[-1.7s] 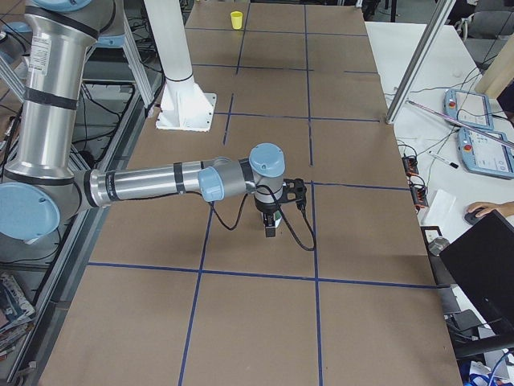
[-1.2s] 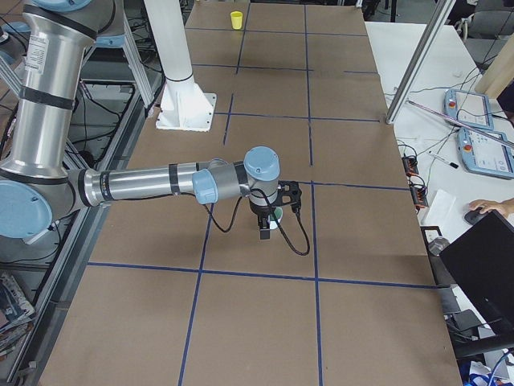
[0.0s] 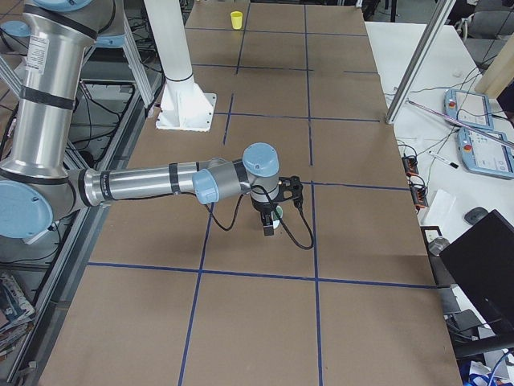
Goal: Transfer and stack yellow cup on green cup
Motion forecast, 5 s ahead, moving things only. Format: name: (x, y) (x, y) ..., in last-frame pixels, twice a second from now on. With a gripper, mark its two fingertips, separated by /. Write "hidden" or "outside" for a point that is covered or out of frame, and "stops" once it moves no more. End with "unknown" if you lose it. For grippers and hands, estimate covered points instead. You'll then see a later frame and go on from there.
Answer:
robot's left gripper: outside/(271, 3) (273, 6)/(272, 11) (271, 15)/(274, 21) (273, 20)/(277, 28) (270, 21)/(278, 31) (259, 21)/(271, 28) (247, 16)/(261, 20) (239, 18)/(252, 18) (231, 24)/(244, 23) (228, 26)/(241, 26) (226, 25)/(239, 24)
robot's right gripper: (265, 206)/(269, 231) (266, 203)/(269, 228) (267, 201)/(271, 225) (267, 202)/(271, 227) (267, 203)/(271, 227) (264, 204)/(268, 229) (260, 206)/(263, 231) (255, 205)/(257, 231) stops

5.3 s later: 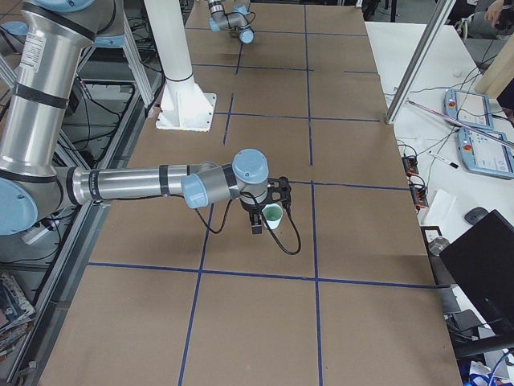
yellow cup: hidden hidden hidden (268, 11) (292, 29) (305, 46) (298, 63) hidden hidden hidden hidden
robot's left gripper: (225, 23)/(238, 22) (226, 18)/(235, 17) (232, 7)/(241, 9) (259, 12)/(267, 17) (286, 31)/(293, 38) (307, 51)/(309, 59) (301, 73)/(297, 81) (285, 84)/(276, 89) (271, 90)/(260, 93) (261, 95)/(249, 97) (258, 93)/(246, 94)
robot's right gripper: (254, 203)/(257, 228) (254, 202)/(257, 227) (254, 200)/(257, 225) (258, 193)/(262, 218) (269, 179)/(274, 203) (278, 162)/(285, 184) (286, 131)/(291, 153) (277, 101)/(282, 121) (266, 82)/(269, 102) (261, 77)/(263, 97) (259, 79)/(261, 98)

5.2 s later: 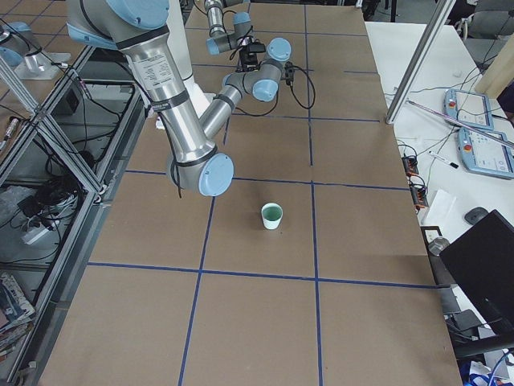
yellow cup: hidden hidden hidden hidden hidden hidden hidden hidden (303, 172) (292, 185) (282, 198)
robot's left gripper: (258, 93)/(246, 94) (258, 92)/(246, 94) (260, 91)/(246, 93) (265, 87)/(248, 91) (264, 87)/(248, 91) (264, 86)/(247, 90) (264, 85)/(247, 88) (263, 86)/(246, 88) (264, 86)/(249, 88) (274, 84)/(262, 88) (288, 72)/(280, 78)
robot's right gripper: (258, 80)/(259, 99) (254, 81)/(255, 98) (253, 85)/(254, 96) (254, 90)/(254, 92) (256, 92)/(256, 93) (263, 99)/(263, 100) (282, 116)/(282, 116) (304, 146)/(304, 147) (297, 185)/(296, 186) (282, 204)/(282, 205) (279, 207)/(278, 208)

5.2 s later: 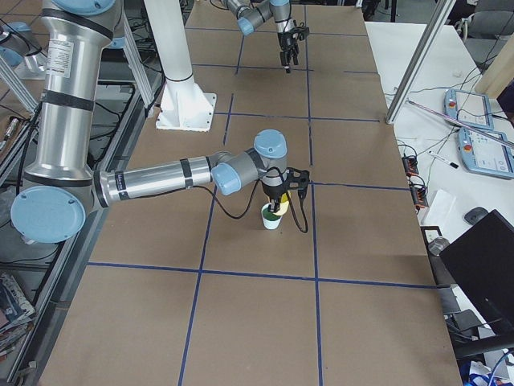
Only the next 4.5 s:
yellow cup: (279, 203) (274, 205) (271, 208) (271, 211) (271, 214) (271, 214) (271, 214) (271, 214) hidden hidden
robot's left gripper: (292, 66)/(286, 74) (295, 57)/(291, 66) (296, 56)/(292, 64) (296, 53)/(292, 62) (301, 36)/(295, 44) (305, 6)/(299, 14) outside/(292, 2) outside/(282, 3) stops
robot's right gripper: (277, 207)/(277, 208) (272, 209)/(272, 210) (269, 211)/(268, 213) (268, 201)/(266, 219) (274, 207)/(273, 231) (283, 219)/(284, 245) (280, 227)/(282, 254) (278, 231)/(279, 258) (275, 237)/(275, 265) (274, 241)/(274, 268)

